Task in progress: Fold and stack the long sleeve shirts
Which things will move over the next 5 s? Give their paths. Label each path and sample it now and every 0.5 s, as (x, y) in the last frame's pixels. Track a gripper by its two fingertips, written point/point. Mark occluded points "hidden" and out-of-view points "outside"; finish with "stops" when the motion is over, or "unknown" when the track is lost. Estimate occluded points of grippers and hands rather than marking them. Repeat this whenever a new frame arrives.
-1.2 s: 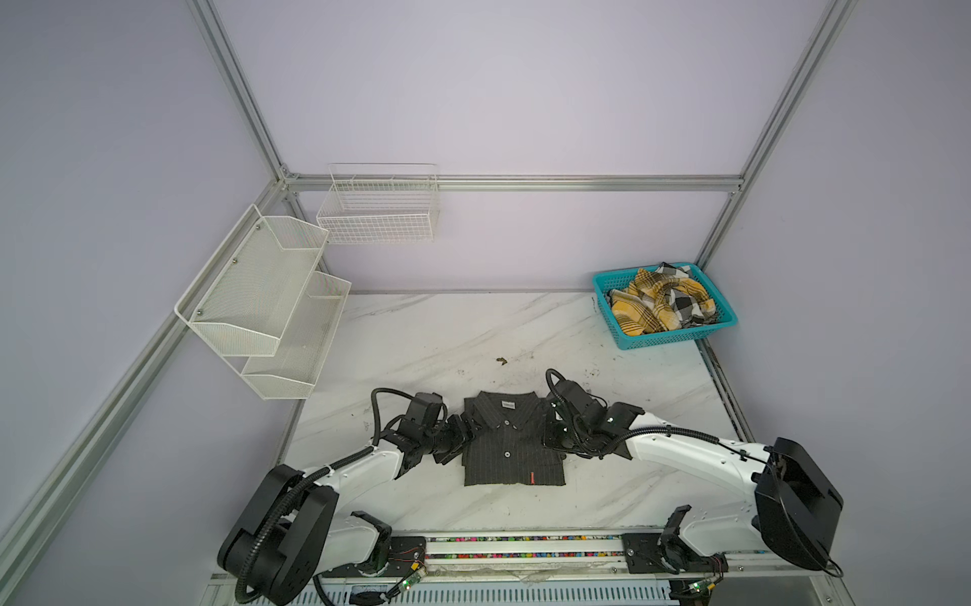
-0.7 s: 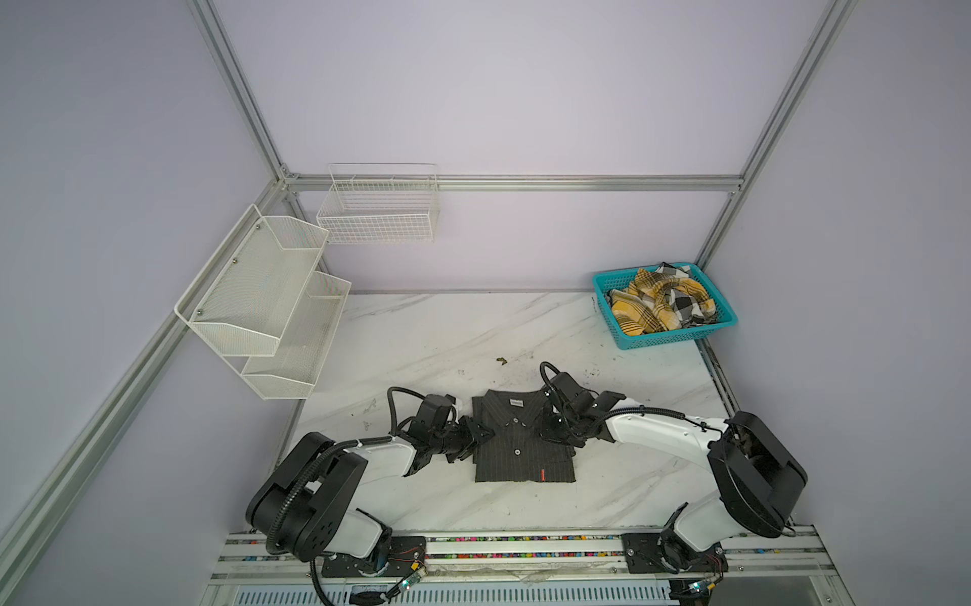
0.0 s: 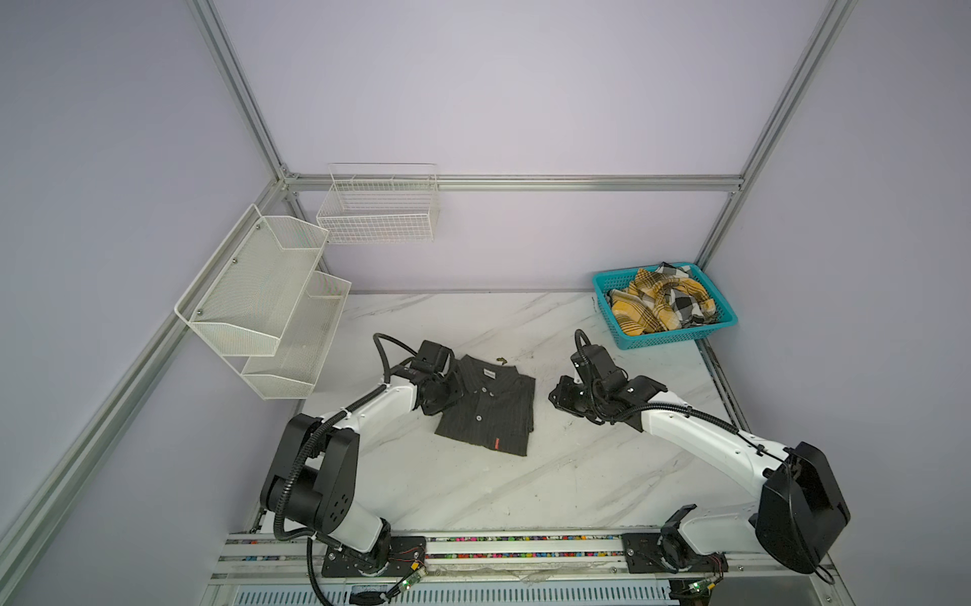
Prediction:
dark folded long sleeve shirt: (489, 405) (429, 351) (401, 331) (397, 333) (395, 334) stops
robot's left gripper: (456, 398)/(456, 398) (395, 349)/(396, 349) (367, 328)/(370, 327) (362, 322)/(379, 319) (407, 337)/(408, 337) (400, 350)/(400, 350) (403, 331)/(426, 320) (366, 358)/(404, 345) (360, 391)/(397, 381) (369, 378)/(406, 373) (366, 370)/(403, 365)
robot's right gripper: (549, 398)/(556, 400) (550, 396)/(556, 398) (554, 399)/(560, 401) (558, 398)/(564, 401) (555, 393)/(562, 395) (559, 397)/(565, 399) (564, 368)/(571, 370) (607, 333)/(635, 342) (642, 369)/(669, 383) (622, 343)/(654, 350) (621, 349)/(655, 354)

